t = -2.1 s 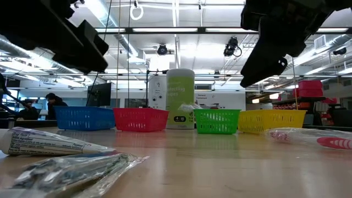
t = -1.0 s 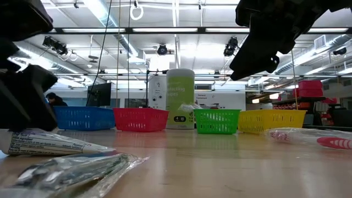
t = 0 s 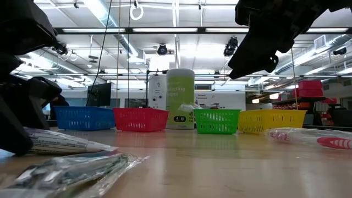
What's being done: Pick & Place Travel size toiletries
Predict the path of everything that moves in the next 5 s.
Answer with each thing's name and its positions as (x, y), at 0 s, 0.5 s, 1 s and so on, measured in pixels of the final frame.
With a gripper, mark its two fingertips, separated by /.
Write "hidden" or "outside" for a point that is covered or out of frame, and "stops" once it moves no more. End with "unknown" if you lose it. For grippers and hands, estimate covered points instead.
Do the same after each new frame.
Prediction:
white toothpaste tube: (54, 142) (90, 87) (93, 80) (90, 98) hidden hidden hidden hidden hidden hidden hidden
plastic-wrapped metal nail clipper: (73, 173) (73, 173) (73, 173) (73, 173) (73, 173) (73, 173) (73, 173) (71, 173) (70, 173) (65, 173) (60, 173)
robot's left gripper: (51, 146)/(31, 149) (96, 82)/(94, 78) (96, 82)/(100, 82) (86, 100)/(92, 102) (88, 106)/(94, 108) (95, 103)/(102, 104) (136, 65)/(141, 60) (154, 28)/(153, 10) outside (103, 54)/(107, 14) (90, 119)/(100, 88)
robot's right gripper: (230, 68)/(231, 77) (230, 68)/(231, 78) (227, 68)/(229, 76) (225, 68)/(228, 76) (221, 71)/(224, 78) (216, 89)/(219, 94) (216, 90)/(219, 95) (214, 88)/(218, 94) (217, 92)/(220, 97) (221, 102)/(224, 106) (215, 97)/(217, 101)

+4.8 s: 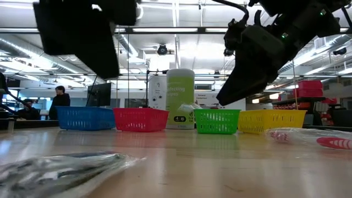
plastic-wrapped metal nail clipper: (62, 173) (73, 175) (91, 178) (91, 164) (95, 129) (99, 93) (123, 70) (140, 101) hidden hidden hidden
robot's left gripper: (111, 78)/(123, 31) (96, 163)/(113, 153) (104, 162)/(102, 161) (104, 154)/(94, 141) outside (103, 91)/(103, 92) (124, 59)/(125, 61) (148, 103)/(150, 104) (141, 112)/(143, 113) (139, 117)/(142, 117) (138, 116)/(144, 117)
robot's right gripper: (218, 100)/(221, 104) (206, 92)/(208, 96) (204, 94)/(207, 98) (206, 96)/(209, 100) (206, 95)/(208, 100) (208, 97)/(210, 101) (207, 96)/(209, 100) (205, 94)/(207, 98) stops

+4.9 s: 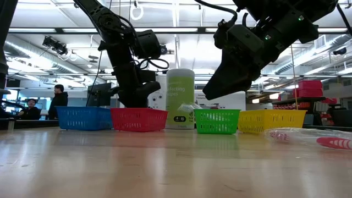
wrapped red toothbrush: (322, 139) (322, 139) (322, 139) (322, 139) (323, 137) (312, 135) (268, 117) (200, 81) (196, 88) (207, 105) (211, 112)
robot's left gripper: (138, 117)/(143, 117) (145, 94)/(152, 93) (147, 59)/(153, 53) (141, 52)/(148, 46) stops
robot's right gripper: (205, 93)/(207, 98) (203, 90)/(205, 96) (205, 91)/(207, 98) (300, 111)/(296, 118) (325, 151)/(319, 149) (311, 148)/(310, 148) (259, 117)/(259, 117) (187, 75)/(188, 75) (190, 84)/(191, 84) (206, 105)/(207, 105) (203, 101)/(211, 102)

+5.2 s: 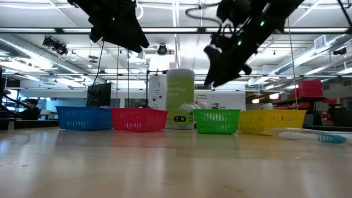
white toothpaste tube: hidden hidden hidden hidden hidden hidden hidden (232, 57) (205, 50) (179, 41) (177, 41)
robot's left gripper: (141, 51)/(147, 46) (141, 50)/(148, 46) (142, 50)/(148, 45) (142, 51)/(148, 46) (151, 43)/(157, 35) (152, 41)/(158, 34) (155, 37)/(161, 29) (162, 29)/(170, 14) (165, 37)/(173, 25) (166, 38)/(174, 27) (170, 33)/(170, 33)
robot's right gripper: (205, 86)/(213, 88) (238, 70)/(240, 77) (320, 60)/(310, 76) outside outside outside outside (230, 70)/(230, 68) (196, 56)/(197, 55) (183, 50)/(185, 49) (179, 49)/(182, 48)

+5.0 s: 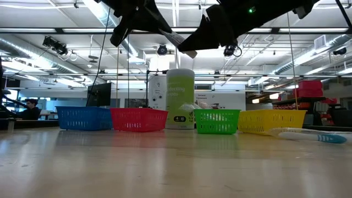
white toothpaste tube: (177, 41) (149, 61) (114, 72) (97, 87) (95, 100) hidden hidden hidden hidden hidden hidden
robot's left gripper: (170, 33)/(170, 33) (147, 52)/(147, 52) (106, 54)/(106, 54) (96, 85)/(97, 85) (92, 92)/(95, 94) (94, 94)/(101, 96) (146, 48)/(150, 45) outside outside (138, 6)/outside (138, 13)/(134, 1)
robot's right gripper: (179, 49)/(182, 48) (200, 79)/(205, 76) (208, 84)/(212, 82) (207, 84)/(211, 83) (208, 85)/(212, 83) (208, 85)/(212, 84) (209, 88)/(213, 88) (264, 95)/(262, 99) outside/(346, 122) outside/(348, 141) (345, 130)/(336, 130)

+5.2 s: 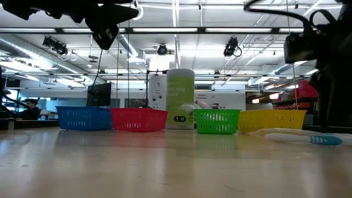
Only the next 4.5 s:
wrapped blue toothbrush: (311, 138) (311, 137) (300, 137) (252, 99) (213, 72) (211, 91) (210, 110) stops
robot's left gripper: (138, 13)/(134, 1) (138, 13)/(134, 1) (139, 15)/(135, 2) (141, 18)/(138, 7) (141, 19)/(139, 8) (141, 19)/(139, 8) (141, 20)/(138, 9) (140, 22)/(138, 11) (147, 16)/(146, 6) (149, 28)/(150, 15)
robot's right gripper: (332, 127)/(324, 127) (322, 150)/(313, 145) (305, 145)/(304, 145) (222, 58)/(223, 59) (206, 68)/(207, 68) (203, 100)/(204, 100) (201, 95)/(208, 96) (247, 80)/(250, 86) outside/(350, 116) outside

